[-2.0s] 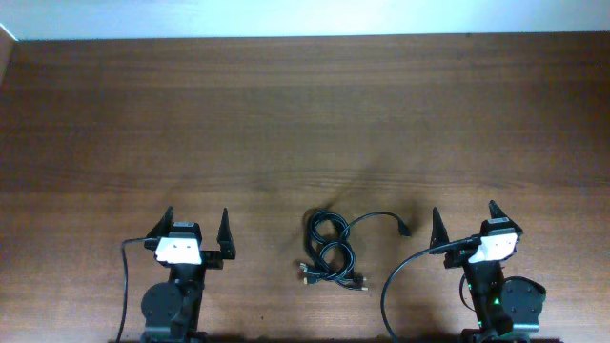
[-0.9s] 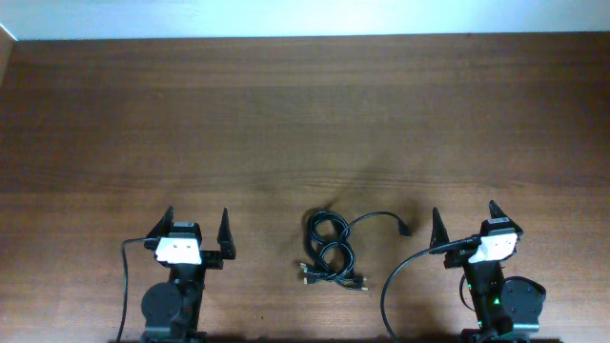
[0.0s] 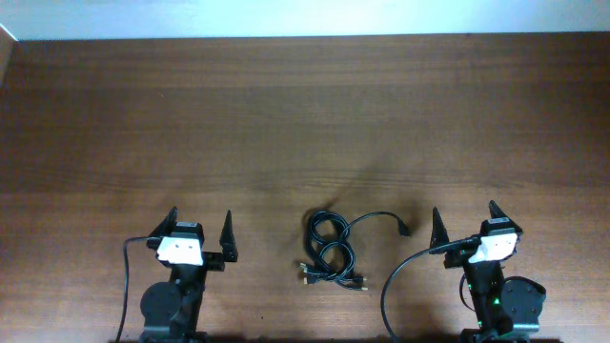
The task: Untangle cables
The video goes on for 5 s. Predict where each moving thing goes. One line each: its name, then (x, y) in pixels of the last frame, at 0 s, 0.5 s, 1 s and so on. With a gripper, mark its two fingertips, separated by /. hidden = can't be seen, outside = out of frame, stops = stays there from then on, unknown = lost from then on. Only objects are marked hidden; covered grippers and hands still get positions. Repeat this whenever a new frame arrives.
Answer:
robot's left gripper: (178, 208)/(228, 211) (183, 206)/(232, 210) (202, 193)/(248, 201) (251, 189)/(291, 215) (268, 187)/(304, 219) (277, 190)/(311, 224) (283, 192)/(316, 222) (289, 200)/(321, 228) (299, 206)/(329, 237) (296, 210)/(327, 239) (309, 206)/(338, 234)

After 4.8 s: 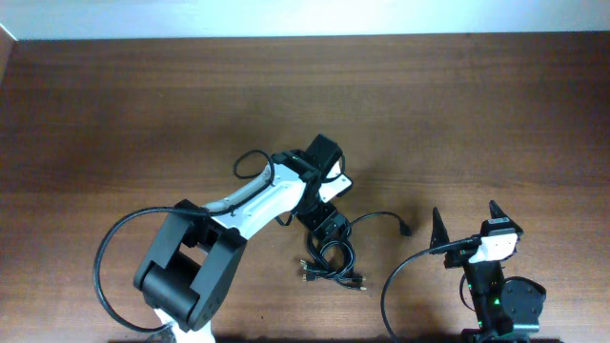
black cable bundle: (335, 248) (335, 248) (331, 239) (343, 211) (352, 195) (358, 198) (360, 202) (361, 205) (365, 208) (375, 207) (382, 205)
robot's left gripper: (300, 207)/(330, 235) (299, 202)/(331, 228) (313, 215)/(314, 216) (321, 208)/(322, 208) (324, 187)/(326, 186) (331, 188)/(332, 188) (342, 190)/(343, 190) (343, 190)/(343, 190) (344, 192)/(345, 191) (351, 195)/(352, 195) (359, 201)/(359, 201)
robot's right gripper: (436, 209)/(487, 203) (436, 209)/(487, 203) (436, 209)/(487, 203) (436, 209)/(487, 203) (423, 215)/(468, 204) (391, 221)/(417, 199) (385, 201)/(399, 197) (378, 204)/(398, 199) (376, 208)/(397, 204) (383, 210)/(406, 209) (421, 212)/(425, 214)

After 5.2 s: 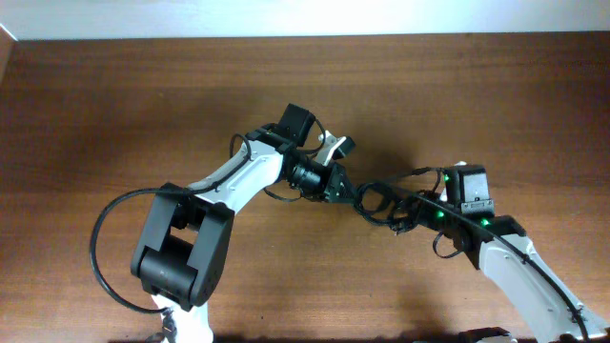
black cable bundle: (385, 204) (369, 189) (381, 183) (387, 180) (367, 187) (363, 189) (359, 181) (353, 172) (357, 171) (383, 183) (381, 184)
robot's left gripper: (359, 201)/(360, 201) (355, 196)/(355, 196) (361, 195)/(361, 195) (370, 195)/(370, 195) (343, 198)/(343, 198) (335, 200)/(335, 200) (332, 201)/(332, 201) (329, 185)/(329, 185) (336, 187)/(336, 187) (367, 201)/(367, 201) (333, 177)/(333, 177)
robot's right gripper: (427, 207)/(427, 207) (393, 168)/(394, 168) (428, 135)/(428, 135) (470, 137)/(470, 137) (443, 147)/(478, 152) (402, 195)/(450, 194) (384, 205)/(429, 209) (387, 192)/(434, 200) (384, 195)/(418, 215) (379, 184)/(411, 214) (409, 192)/(445, 224)

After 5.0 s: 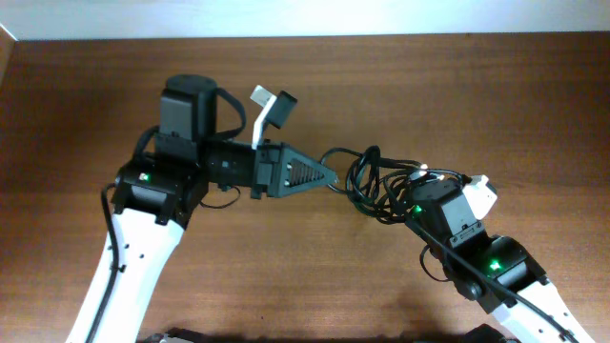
black cable bundle: (381, 184) (360, 170) (344, 167) (333, 179) (327, 194) (332, 211) (345, 224) (345, 240) (328, 244) (340, 244) (348, 234)
robot's left gripper: (333, 177)/(333, 177) (294, 148)/(294, 148) (275, 138)/(275, 138) (274, 138)/(274, 138) (290, 161)/(290, 161) (317, 181)/(317, 181) (325, 197)/(325, 197) (339, 212)/(339, 212) (341, 208)/(341, 208) (348, 209)/(348, 209) (312, 193)/(330, 240)
robot's right gripper: (409, 192)/(445, 224) (412, 193)/(449, 225) (423, 198)/(467, 226) (381, 225)/(429, 211) (418, 208)/(468, 219) (378, 202)/(423, 198) (361, 230)/(400, 197) (368, 213)/(369, 210) (354, 233)/(359, 218) (349, 223)/(350, 220) (370, 208)/(370, 208)

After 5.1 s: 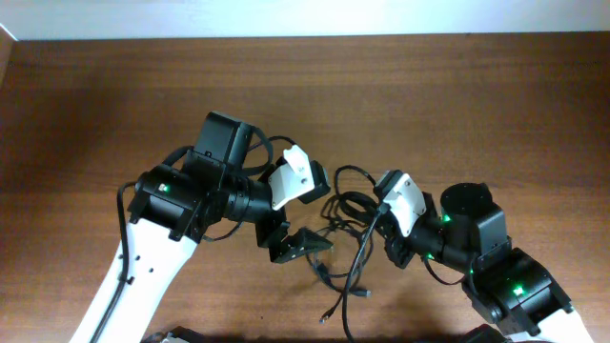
black cable bundle: (349, 232) (334, 231) (337, 219) (334, 216) (324, 201) (316, 195) (286, 195) (294, 199) (334, 217) (348, 239) (353, 234)
robot's left gripper: (319, 193)/(331, 245) (306, 167)/(334, 208) (293, 149)/(319, 167) (294, 185)/(311, 191) (313, 182)/(335, 182) (318, 184)/(337, 181) (309, 183)/(310, 183) (295, 175)/(295, 175) (357, 201)/(357, 201) (374, 223)/(374, 223) (355, 230)/(355, 230)
robot's right gripper: (361, 211)/(362, 210) (347, 212)/(347, 212) (338, 217)/(340, 215) (350, 191)/(352, 190) (339, 187)/(340, 185) (333, 182)/(333, 181) (329, 199)/(347, 181) (361, 201)/(401, 190) (369, 210)/(412, 192) (400, 204)/(452, 195) (424, 208)/(482, 202)

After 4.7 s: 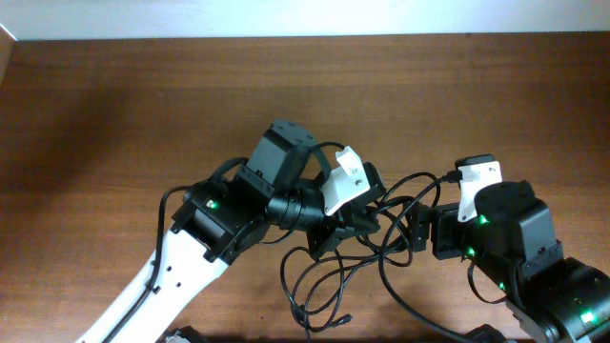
black cable bundle: (359, 246) (349, 227) (358, 219) (387, 231) (392, 221) (383, 205) (380, 205) (383, 199) (391, 198) (382, 189) (386, 197)
robot's left gripper: (377, 228)/(377, 228) (322, 214)/(322, 214) (315, 199)/(315, 199) (371, 241)/(371, 241) (325, 212)/(325, 212) (306, 210)/(306, 210) (342, 175)/(342, 175) (331, 155)/(331, 155) (381, 178)/(381, 178) (376, 165)/(376, 165) (392, 196)/(392, 196)
robot's right gripper: (409, 205)/(465, 197) (435, 204)/(495, 202) (424, 207)/(478, 196) (393, 199)/(436, 171) (462, 180)/(518, 190) (466, 183)/(520, 197) (463, 187)/(505, 196) (401, 211)/(430, 193) (374, 250)/(385, 201) (377, 274)/(375, 227) (389, 248)/(397, 203)

